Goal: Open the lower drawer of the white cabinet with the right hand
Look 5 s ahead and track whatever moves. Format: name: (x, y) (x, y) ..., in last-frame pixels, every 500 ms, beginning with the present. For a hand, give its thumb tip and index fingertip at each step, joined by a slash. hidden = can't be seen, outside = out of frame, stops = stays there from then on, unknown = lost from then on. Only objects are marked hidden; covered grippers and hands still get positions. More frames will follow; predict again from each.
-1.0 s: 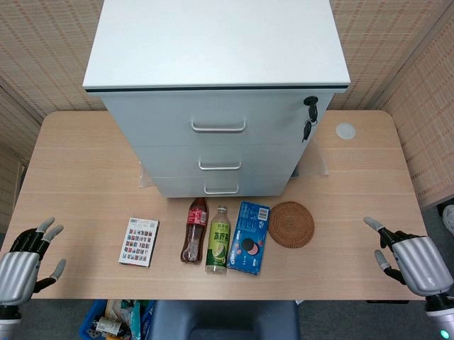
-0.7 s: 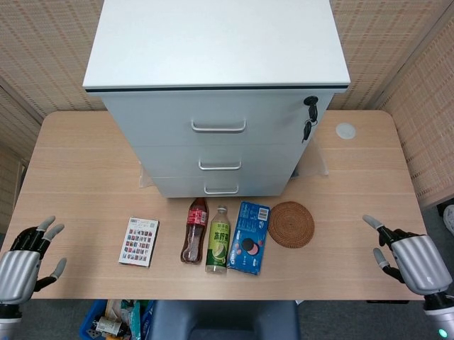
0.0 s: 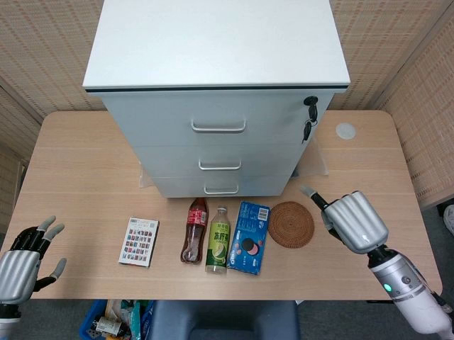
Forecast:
white drawer with handle: (220, 150) (220, 150) (220, 150) (220, 150) (220, 153) (220, 161) (220, 167) (220, 171) (220, 177) (220, 180) (220, 183)
right robot hand: (323, 213)/(301, 188) (279, 205)/(252, 174) (256, 195)/(230, 164) (252, 194)/(227, 164) (252, 196)/(226, 168) (254, 210)/(227, 183) (254, 220)/(226, 193) (254, 227)/(225, 200) (254, 237)/(225, 210) (254, 245)/(225, 217) (256, 250)/(227, 221)

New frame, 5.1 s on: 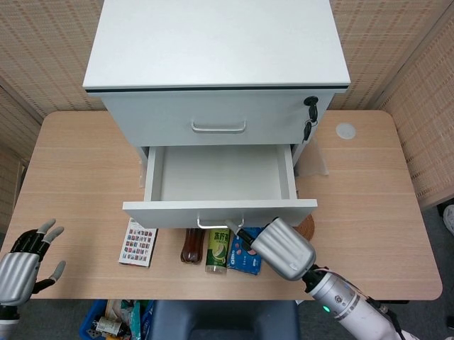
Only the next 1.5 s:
right robot hand: (257, 251)/(227, 222) (260, 257)/(229, 228) (283, 260)/(253, 229) (345, 254)/(321, 214)

